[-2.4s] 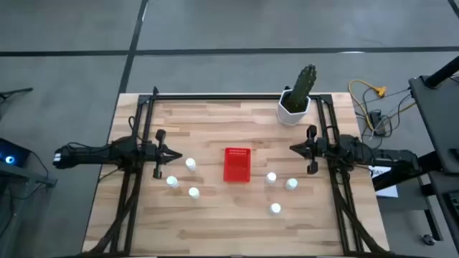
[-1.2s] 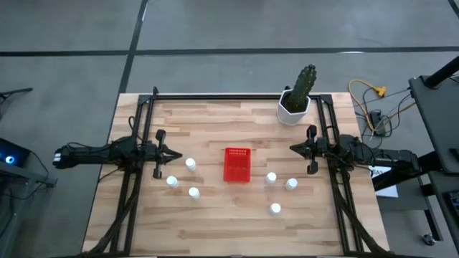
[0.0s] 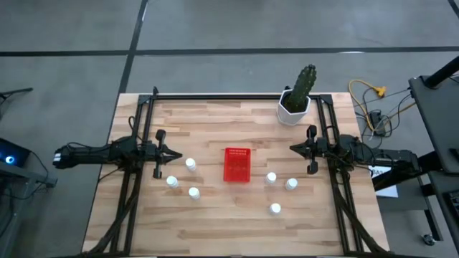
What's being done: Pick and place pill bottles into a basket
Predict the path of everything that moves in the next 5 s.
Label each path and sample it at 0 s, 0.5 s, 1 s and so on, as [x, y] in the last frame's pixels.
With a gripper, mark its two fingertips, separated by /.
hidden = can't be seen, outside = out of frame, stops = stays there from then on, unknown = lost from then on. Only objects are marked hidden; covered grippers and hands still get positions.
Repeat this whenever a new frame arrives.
robot's right gripper: [290, 148]/[290, 148] [290, 148]/[290, 148] [290, 148]/[290, 148] [290, 148]/[290, 148] [290, 148]/[290, 148] [290, 148]/[290, 148] [290, 148]/[290, 148] [290, 148]/[290, 148] [292, 145]/[292, 145] [328, 137]/[328, 137] [379, 124]/[379, 124]

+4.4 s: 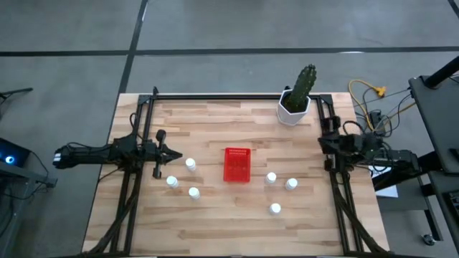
robot's right gripper: [319, 138]/[319, 138] [372, 131]/[372, 131] [411, 91]/[411, 91] [372, 46]/[372, 46] [301, 94]/[301, 94] [293, 133]/[293, 133] [298, 149]/[298, 149] [304, 163]/[304, 163] [300, 176]/[300, 176] [297, 180]/[297, 180] [294, 181]/[294, 181]

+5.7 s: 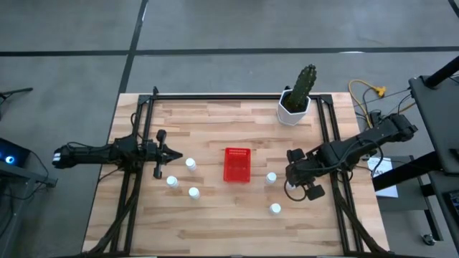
robot's right gripper: [296, 181]/[296, 181] [295, 181]/[295, 181] [296, 180]/[296, 180] [296, 181]/[295, 178] [297, 183]/[294, 176] [298, 184]/[294, 175] [295, 186]/[290, 177] [293, 187]/[289, 178] stops

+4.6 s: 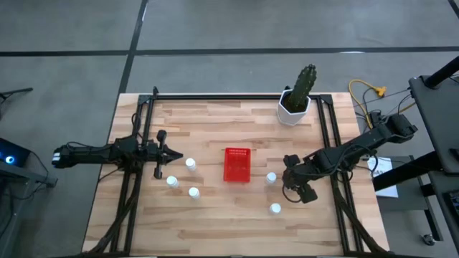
robot's right gripper: [292, 190]/[288, 181] [294, 190]/[289, 180] [293, 189]/[289, 181] [293, 188]/[290, 182] [293, 187]/[290, 181] [288, 170]/[285, 163] [274, 155]/[273, 148] [254, 155]/[251, 148] [245, 156]/[243, 149] stops

